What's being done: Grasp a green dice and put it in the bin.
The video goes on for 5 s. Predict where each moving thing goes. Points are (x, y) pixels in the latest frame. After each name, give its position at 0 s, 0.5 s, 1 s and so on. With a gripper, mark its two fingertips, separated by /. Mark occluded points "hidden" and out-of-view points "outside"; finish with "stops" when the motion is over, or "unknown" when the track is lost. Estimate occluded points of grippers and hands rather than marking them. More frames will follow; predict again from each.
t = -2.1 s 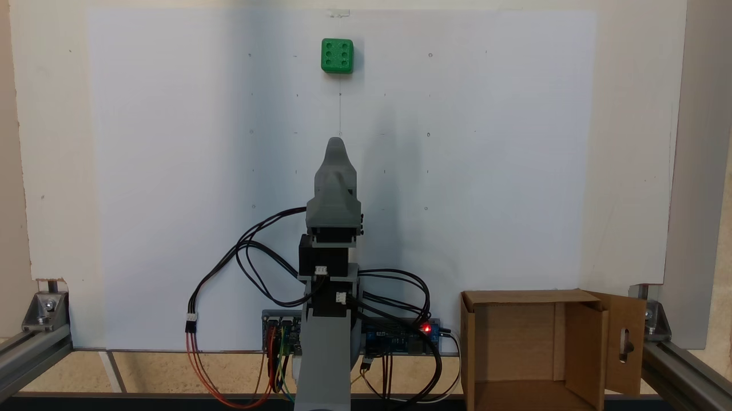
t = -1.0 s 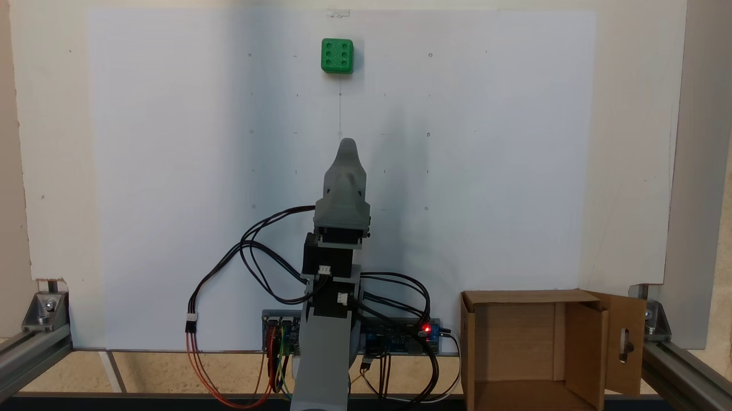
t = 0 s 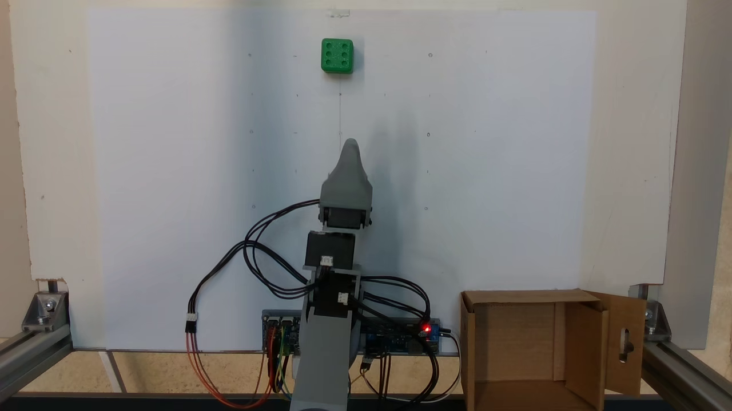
gripper: (340, 186)/(345, 161) (347, 105)/(350, 107) (332, 99)/(331, 135) (333, 35)/(332, 88) outside/(335, 38) outside/(338, 30) outside/(337, 18) outside/(329, 18) outside/(329, 15) outside/(331, 18) outside/(337, 20)

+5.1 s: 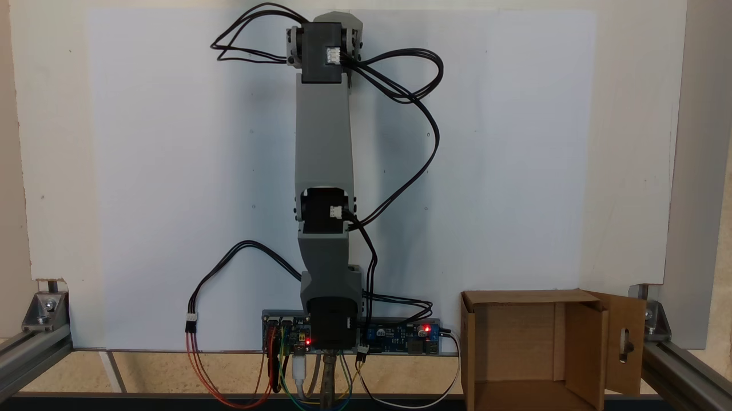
green dice: hidden hidden hidden hidden hidden (518, 263) (528, 319) (542, 351) (549, 345) stops
gripper: outside/(338, 21) outside/(342, 27) outside/(343, 19) outside/(343, 22) (347, 1)/(344, 30) (539, 138)/(517, 155) (620, 381)/(592, 378) (614, 380)/(577, 379) (692, 370)/(626, 364) (533, 79)/(488, 109) (347, 81)/(342, 103)

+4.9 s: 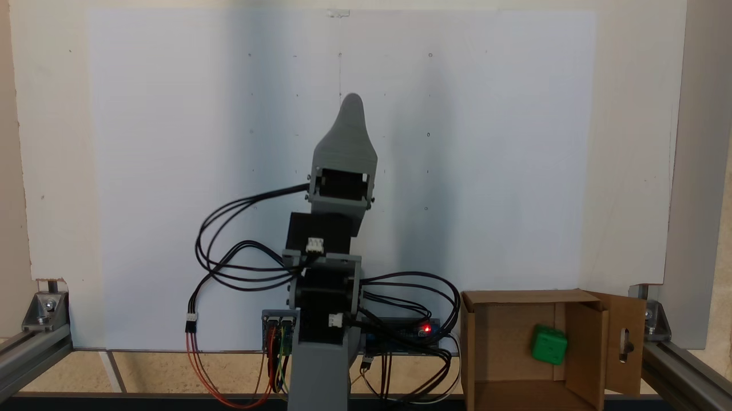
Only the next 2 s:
gripper: (348, 66)/(342, 93) (345, 98)/(341, 108) (343, 134)/(341, 126) (340, 203)/(340, 166) (339, 225)/(339, 184)

